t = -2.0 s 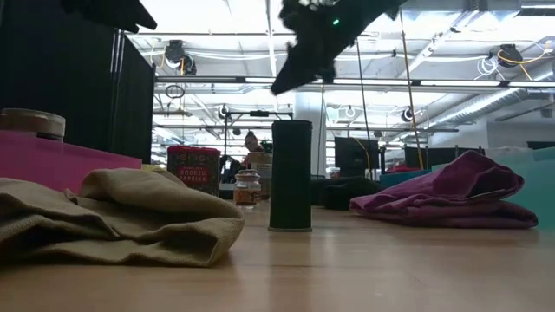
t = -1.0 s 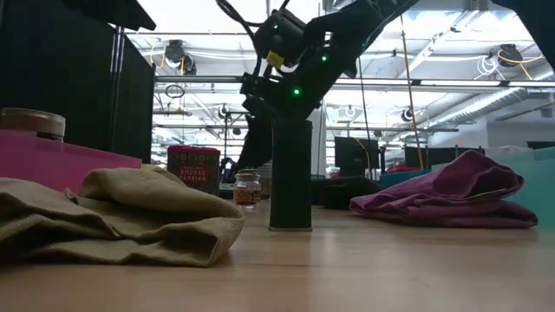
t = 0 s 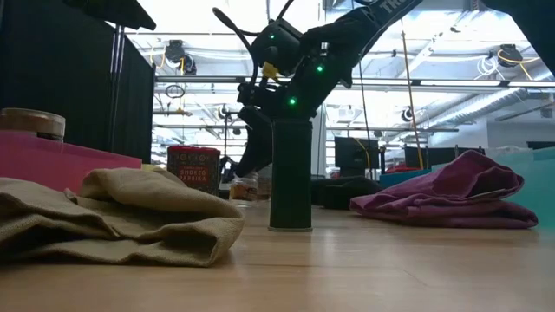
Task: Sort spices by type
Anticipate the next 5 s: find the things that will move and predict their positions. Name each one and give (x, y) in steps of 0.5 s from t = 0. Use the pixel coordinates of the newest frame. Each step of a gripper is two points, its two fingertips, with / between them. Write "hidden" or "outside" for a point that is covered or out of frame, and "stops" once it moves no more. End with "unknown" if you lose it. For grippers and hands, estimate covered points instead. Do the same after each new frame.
small glass spice jar: (244, 189) (255, 176) (246, 190) (243, 196) (250, 196) (260, 196) (264, 195) (267, 194) (292, 137) (311, 77) (322, 67)
robot's left gripper: (141, 25)/(156, 26) (141, 26)/(156, 26) (141, 26)/(156, 27) (141, 27)/(156, 27) (141, 27)/(156, 27) (141, 27)/(156, 27) (141, 27)/(156, 27) (141, 27)/(156, 28) (148, 28)/(159, 24) outside (294, 18)/outside
robot's right gripper: (242, 173)/(247, 173) (249, 152)/(254, 153) (278, 107)/(278, 107) (251, 135)/(256, 138) (233, 153)/(254, 159) (252, 182)/(272, 181) (263, 195)/(278, 193) (268, 206)/(278, 203) (294, 162)/(300, 160) (322, 77)/(323, 75) (317, 82)/(319, 76)

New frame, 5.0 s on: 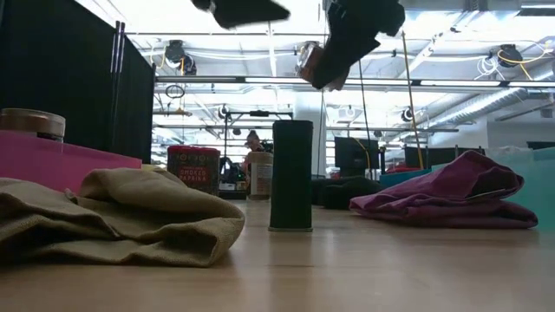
small glass spice jar: (322, 67) (322, 67) (322, 66) (322, 64) (323, 61) hidden hidden hidden hidden (539, 94) (541, 109)
robot's left gripper: (294, 18)/outside (317, 72)/(322, 56) (319, 64)/(321, 52) (319, 64)/(321, 54) (315, 68)/(320, 61) outside outside outside outside (315, 32)/(316, 14) outside
robot's right gripper: (317, 82)/(319, 76) (317, 81)/(318, 75) (315, 80)/(316, 76) (313, 80)/(315, 75) (343, 63)/(345, 61) outside outside outside outside (481, 49)/(475, 60) (527, 140)/(517, 144)

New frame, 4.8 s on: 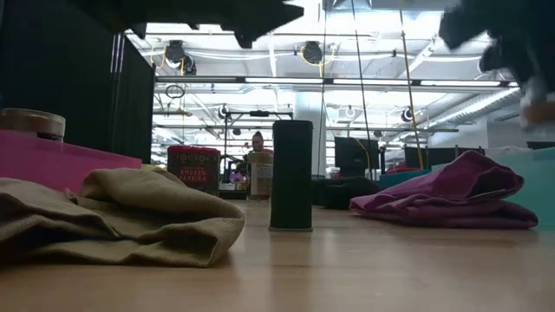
robot's left gripper: (307, 11)/outside outside outside outside outside outside outside outside outside outside outside
robot's right gripper: (553, 99)/(540, 107) (498, 153)/(492, 156) (488, 165)/(483, 168) (487, 169)/(481, 172) (453, 130)/(451, 134) (371, 24)/(373, 32) outside outside outside outside/(417, 6) outside/(420, 12)

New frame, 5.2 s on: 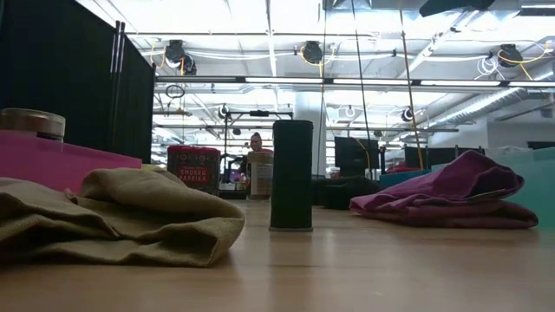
robot's left gripper: outside outside outside outside (252, 17)/outside (246, 19)/outside (191, 38)/(218, 3) outside outside outside outside
robot's right gripper: outside/(422, 12) (438, 14)/(434, 28) (452, 19)/(445, 34) (452, 18)/(445, 33) (450, 16)/(444, 31) (450, 15)/(443, 31) (449, 14)/(443, 30) (446, 14)/(441, 29) stops

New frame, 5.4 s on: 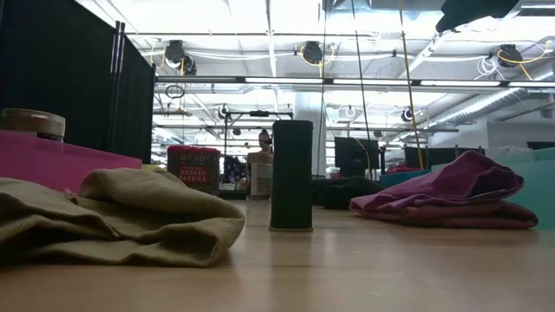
beige cloth: (116, 219) (116, 219) (116, 219) (116, 219) (116, 219) (116, 219) (116, 219) (116, 219) (116, 219) (122, 220) (128, 222)
spice jar with bronze lid: (31, 156) (31, 156) (33, 156) (34, 156) (34, 156) (34, 156) (34, 156) (34, 156) (35, 156) (42, 156) (49, 157)

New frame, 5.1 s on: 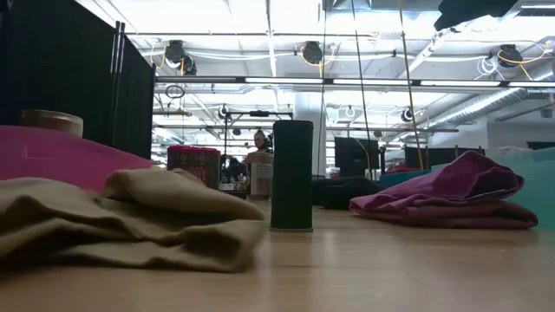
beige cloth: (129, 222) (134, 223) (144, 224) (147, 224) (147, 224) (147, 224) (147, 224) (148, 224) stops
spice jar with bronze lid: (50, 157) (55, 157) (64, 158) (66, 158) (66, 158) (66, 158) (66, 158) (67, 158) stops
dark spice tin with grey label: hidden hidden hidden hidden hidden hidden hidden hidden hidden (81, 49) (131, 74)
robot's left gripper: outside outside outside outside outside outside outside outside outside (86, 33)/(98, 25) (143, 73)/(154, 71)

